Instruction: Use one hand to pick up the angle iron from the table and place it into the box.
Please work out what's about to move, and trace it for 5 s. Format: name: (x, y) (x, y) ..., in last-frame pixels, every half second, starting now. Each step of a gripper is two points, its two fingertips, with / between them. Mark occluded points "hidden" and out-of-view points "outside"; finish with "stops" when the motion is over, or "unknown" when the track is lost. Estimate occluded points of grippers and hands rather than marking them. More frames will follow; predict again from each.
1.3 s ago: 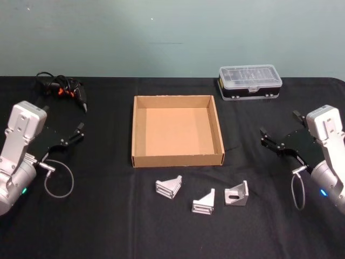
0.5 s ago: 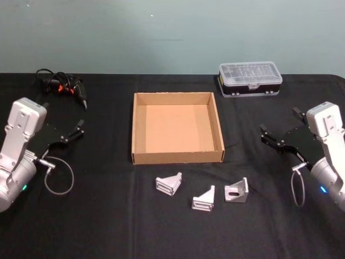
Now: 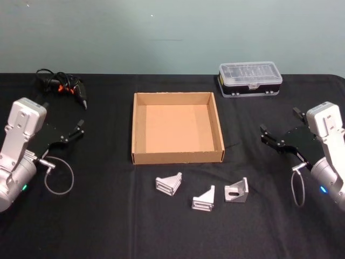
robot's right gripper: (264, 129)/(294, 112) (264, 129)/(294, 112) (264, 129)/(294, 112) (258, 127)/(288, 110) (247, 150)/(271, 125) (243, 198)/(256, 166) (243, 206)/(252, 174) (237, 203)/(245, 171) (233, 201)/(241, 171) (232, 199)/(239, 169) (233, 192)/(238, 175)

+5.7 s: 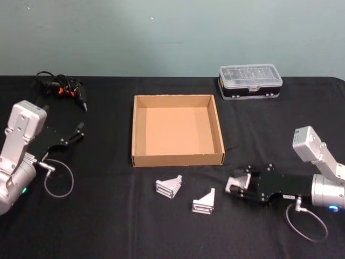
silver angle bracket: (238, 184) (228, 148) (207, 119) (197, 110) (195, 115) (194, 119) (194, 122) stops
robot's right gripper: (233, 188)/(237, 174) (223, 143)/(229, 130) (196, 109)/(204, 100) (188, 112)/(196, 104) (187, 119)/(194, 111) (185, 120)/(196, 109) (183, 123)/(199, 106) (184, 121)/(200, 103) (191, 127)/(207, 106) (201, 156)/(216, 128) (203, 189)/(217, 158)

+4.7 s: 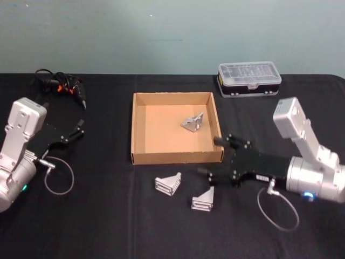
silver angle bracket: (204, 200) (204, 200) (204, 200) (204, 202) (204, 203) (204, 201) (206, 197) (205, 195) (197, 180) (185, 157) (173, 133)
robot's right gripper: (201, 170)/(216, 141) (204, 196)/(217, 166) (202, 207)/(215, 177) (199, 209)/(212, 179) (199, 210)/(211, 181) (199, 210)/(211, 181) (201, 203)/(208, 186) (201, 203)/(208, 187) (197, 187)/(204, 170) (182, 146)/(191, 132) (165, 128)/(173, 115)

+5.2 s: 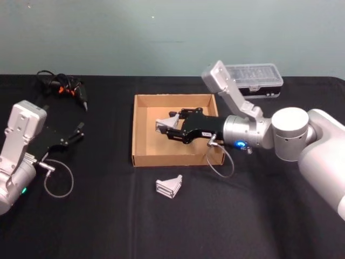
silver angle bracket: (168, 124) (168, 126) (169, 129) (170, 131) stops
robot's right gripper: (163, 127)/(171, 115) (164, 130)/(173, 119) (164, 131)/(174, 119) (161, 135)/(178, 115) (161, 131)/(177, 110) (168, 144)/(183, 120) (180, 174)/(196, 145) (176, 192)/(191, 164) (172, 196)/(188, 168) (168, 197)/(183, 170) (164, 197)/(179, 169)

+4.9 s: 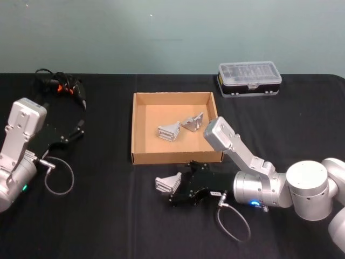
silver angle bracket: (169, 184) (169, 184) (169, 185) (169, 184) (171, 172) (177, 147) (182, 123) (185, 104) (181, 106) (178, 112) (167, 129)
robot's right gripper: (165, 197)/(179, 170) (163, 197)/(177, 170) (164, 193)/(175, 173) (166, 190)/(174, 175) (167, 175)/(175, 160) (171, 132)/(180, 116) (183, 115)/(193, 102) (180, 109)/(190, 98) (177, 111)/(186, 100) (176, 111)/(186, 100) (173, 115)/(190, 96)

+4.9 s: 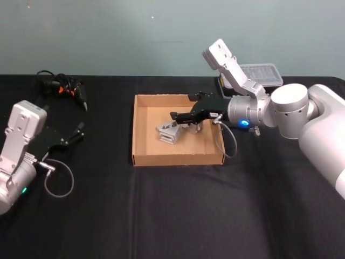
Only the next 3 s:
robot's right gripper: (173, 114)/(190, 97) (173, 115)/(191, 96) (177, 109)/(196, 88) (190, 113)/(213, 92) (203, 124)/(229, 104) (204, 127)/(230, 107) (204, 127)/(230, 107)

